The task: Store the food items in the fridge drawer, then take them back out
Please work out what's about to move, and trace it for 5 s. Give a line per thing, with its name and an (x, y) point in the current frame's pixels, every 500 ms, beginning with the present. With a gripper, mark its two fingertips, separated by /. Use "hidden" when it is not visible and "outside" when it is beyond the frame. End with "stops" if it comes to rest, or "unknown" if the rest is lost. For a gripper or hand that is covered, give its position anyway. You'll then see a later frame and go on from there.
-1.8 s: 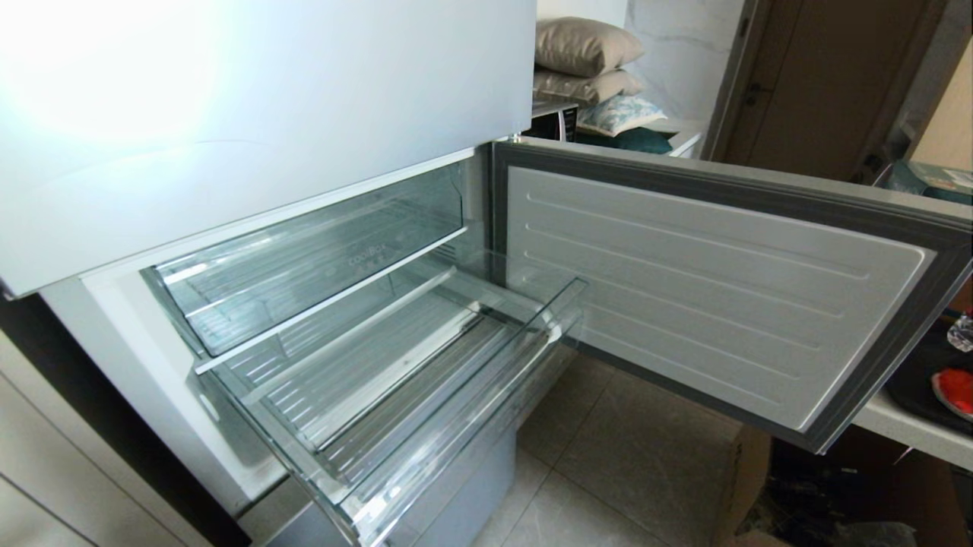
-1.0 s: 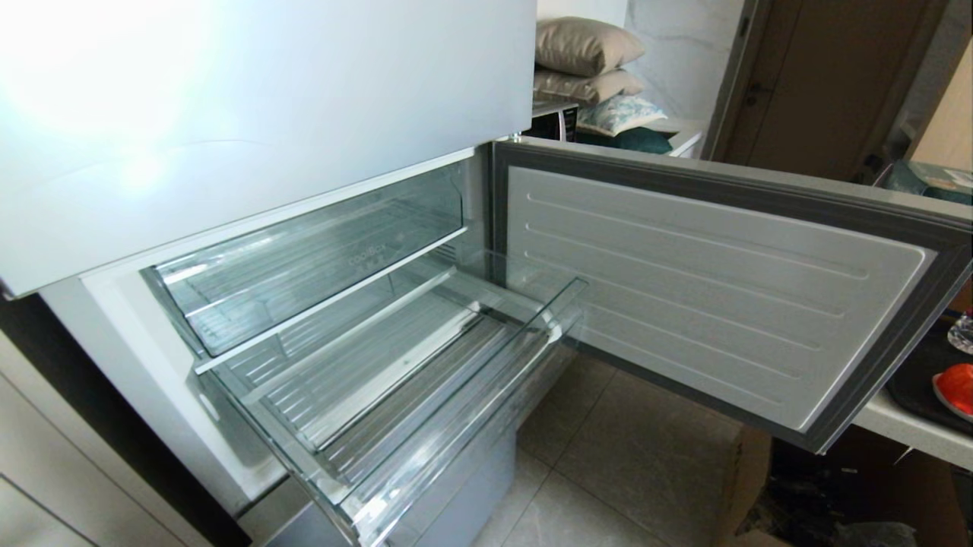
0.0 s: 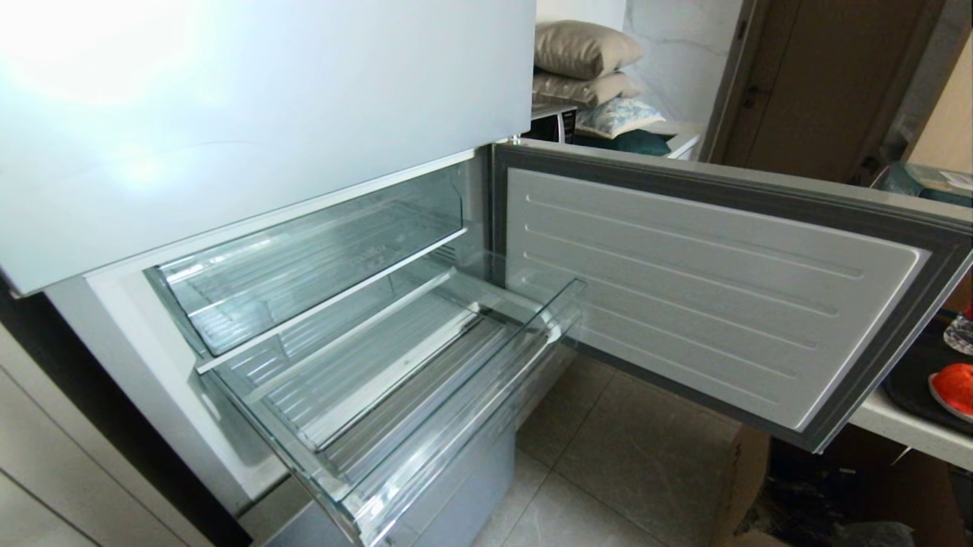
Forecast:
clear plastic fridge drawer: (400, 383) (400, 383) (400, 383) (384, 368) (368, 354) (359, 347) stops
robot's left gripper: outside outside outside outside outside outside outside outside outside outside (131, 533)/(134, 535)
robot's right gripper: outside (752, 377)/(753, 377) (606, 390)/(607, 390) (533, 362)/(534, 362) (497, 318)/(498, 318) (575, 347)/(577, 347) (875, 461)/(877, 460) outside outside stops

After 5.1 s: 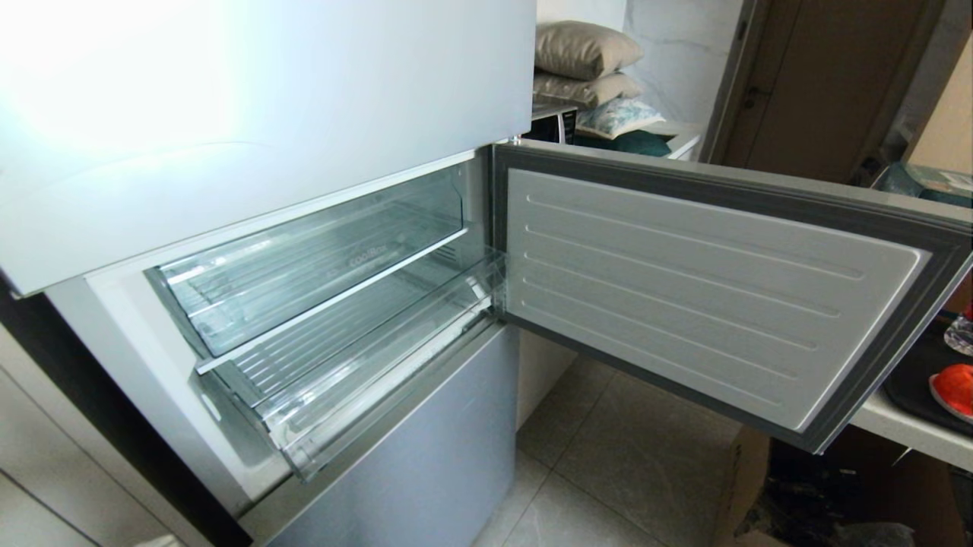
clear plastic fridge drawer: (359, 346) (358, 346) (357, 345) (349, 336) (344, 331) (338, 326) stops
robot's left gripper: (156, 518)/(159, 521) (292, 466)/(294, 468) (329, 435)/(331, 437) (336, 399)/(339, 400) (334, 388)/(336, 389) (314, 350)/(317, 350) (309, 363)/(311, 364) (319, 365)/(322, 366) (320, 359)/(323, 360) (310, 361)/(313, 361) (289, 355)/(292, 355)

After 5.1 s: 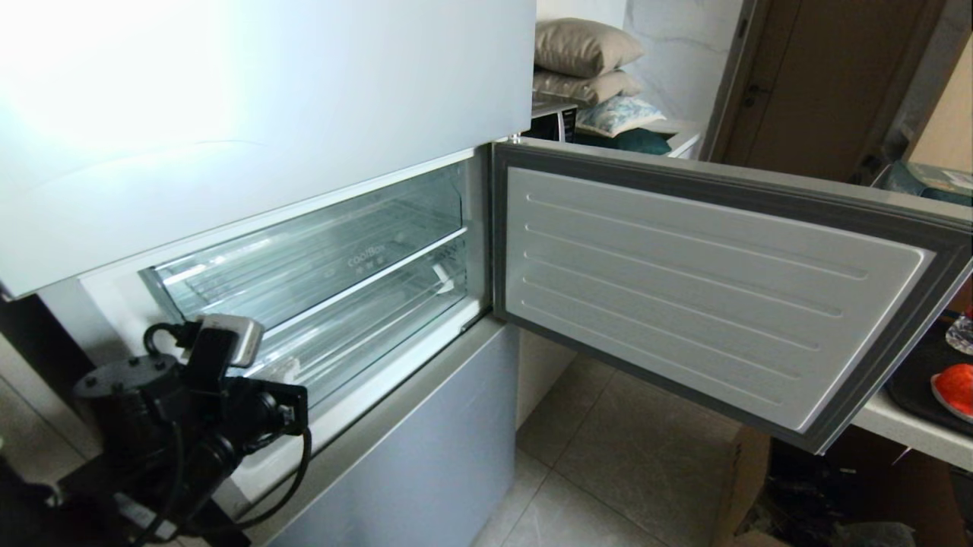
clear plastic fridge drawer: (335, 322) (335, 322) (335, 322) (335, 322) (335, 322) (335, 322) (335, 322) (346, 305) (351, 296) stops
silver fridge door: (719, 284) (719, 284) (719, 284) (719, 284) (719, 284) (719, 284) (719, 284) (708, 270) (702, 262) stops
robot's left gripper: (283, 355)/(286, 356) (193, 369)/(197, 369) outside outside outside stops

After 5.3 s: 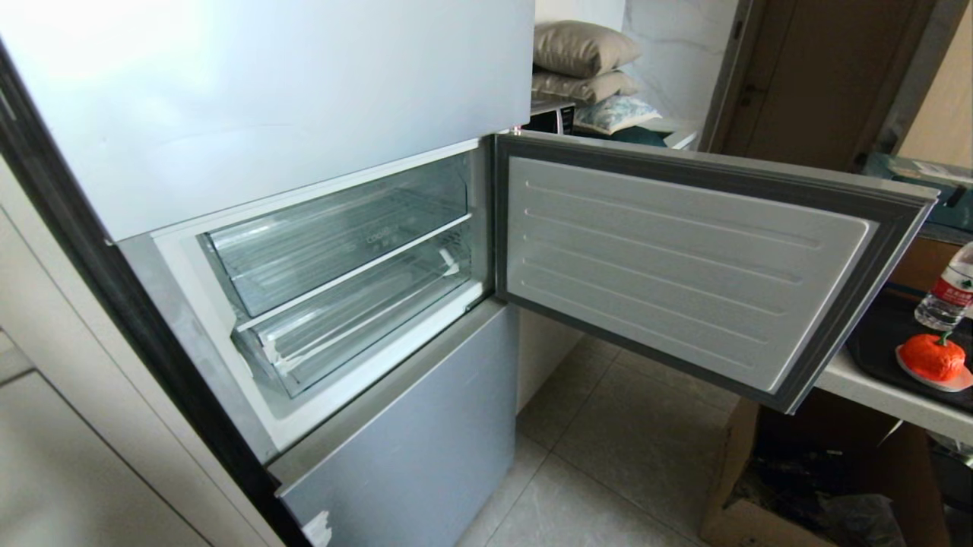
silver fridge door: (701, 261) (701, 261) (701, 261) (706, 279) (696, 305) (661, 327) (612, 345) (462, 344) (398, 327) (422, 333) (371, 316)
robot's right gripper: outside outside (905, 239)/(904, 241) (900, 264)/(899, 265) (899, 272)/(898, 273) (805, 243)/(806, 245) (639, 273)/(640, 273) (513, 273)/(513, 273) (455, 296)/(456, 296) (466, 291)/(466, 291) (410, 238)/(411, 239)

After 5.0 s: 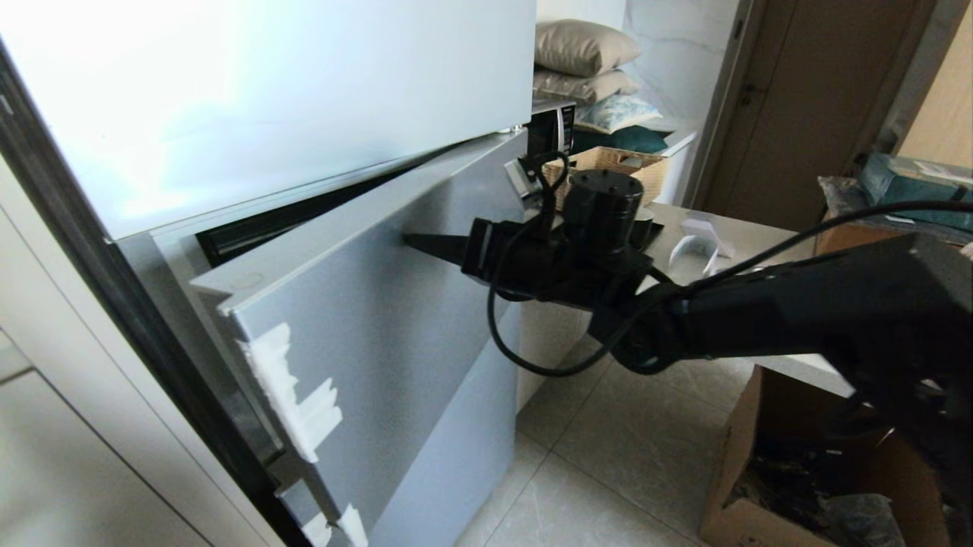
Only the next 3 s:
silver fridge door: (371, 316) (337, 296) stops
robot's right gripper: (410, 238)/(411, 239) (409, 245)/(410, 245) (427, 262)/(428, 263) (753, 308)/(754, 307) outside outside outside

